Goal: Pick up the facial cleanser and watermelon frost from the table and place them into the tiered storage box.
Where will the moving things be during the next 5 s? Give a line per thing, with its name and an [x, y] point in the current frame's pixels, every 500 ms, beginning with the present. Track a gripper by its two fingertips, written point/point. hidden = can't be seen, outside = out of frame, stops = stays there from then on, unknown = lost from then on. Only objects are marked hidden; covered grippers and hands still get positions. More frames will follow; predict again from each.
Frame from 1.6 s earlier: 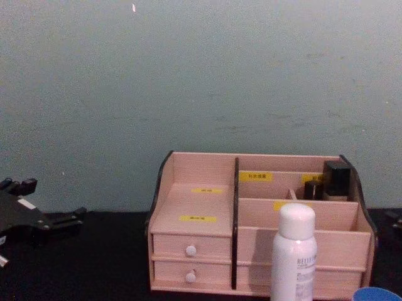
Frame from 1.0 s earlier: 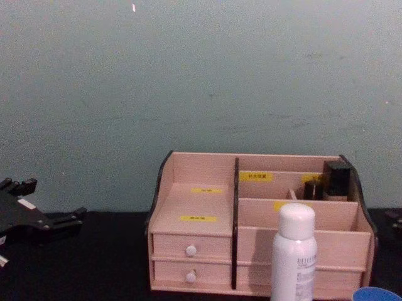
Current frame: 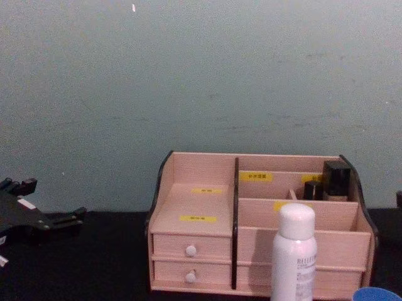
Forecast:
white spray bottle: [294, 265] [294, 265] [294, 265] [294, 265] [294, 265] [294, 265] [294, 265] [293, 265] [293, 266] [294, 254] [297, 235]
robot's right gripper: outside [393, 203]/outside [354, 256]/[380, 217] [323, 275]/[347, 234] [294, 277]/[320, 239] [276, 276]/[303, 239] [273, 279]/[301, 243] [273, 277]/[300, 243] [278, 269]/[295, 248] [278, 269]/[295, 248] [283, 227]/[299, 208]

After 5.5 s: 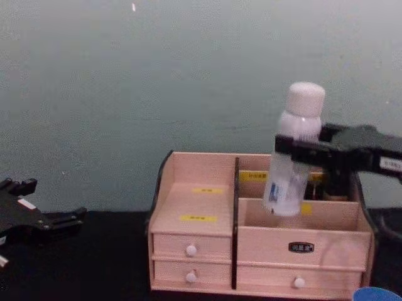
white spray bottle: [294, 149] [283, 133] [276, 136] [273, 146] [274, 164] [276, 171] [276, 171] [274, 176] stops
robot's right gripper: [281, 142]/[300, 130] [268, 127]/[289, 117] [263, 130]/[283, 120] [260, 141]/[280, 131] [261, 161]/[281, 150] [263, 168]/[283, 158] [263, 168]/[283, 158] [257, 171]/[289, 154] [258, 169]/[291, 151] [278, 149]/[313, 131] [319, 158]/[351, 135]

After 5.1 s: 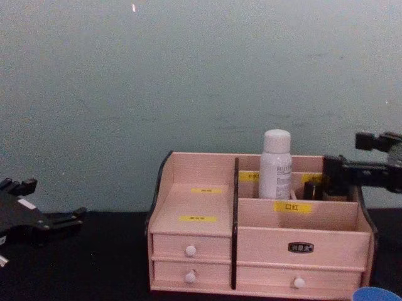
robot's right gripper: [328, 166]/[360, 141] [358, 225]/[385, 195] [369, 277]/[393, 243] outside/[395, 270] outside/[393, 280] outside/[390, 284] outside/[389, 290] outside/[387, 291] outside/[387, 290] outside/[386, 291] outside/[382, 295]

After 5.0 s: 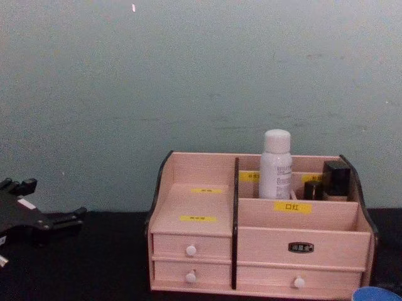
clear jar with blue lid: [376, 300] [376, 298] [367, 292] [326, 241] [283, 215] [241, 188] [215, 180] [204, 185] [199, 187] [199, 188] [199, 191]
robot's right gripper: outside/[382, 295] outside/[382, 291] [358, 295]/[375, 270] [316, 234]/[332, 211] [261, 186]/[278, 164] [225, 169]/[244, 149] [201, 173]/[221, 154] [192, 178]/[213, 160] [188, 179]/[208, 163] stops

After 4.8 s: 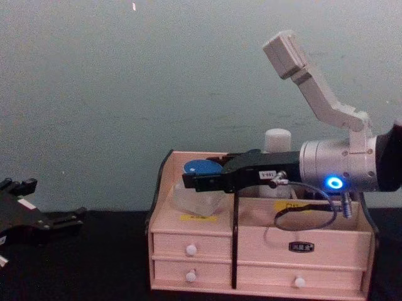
robot's right gripper: [188, 180]/[209, 165] [185, 182]/[212, 163] [184, 182]/[214, 160] [205, 162]/[233, 139] [302, 194]/[325, 163] outside outside [395, 240]/outside stops

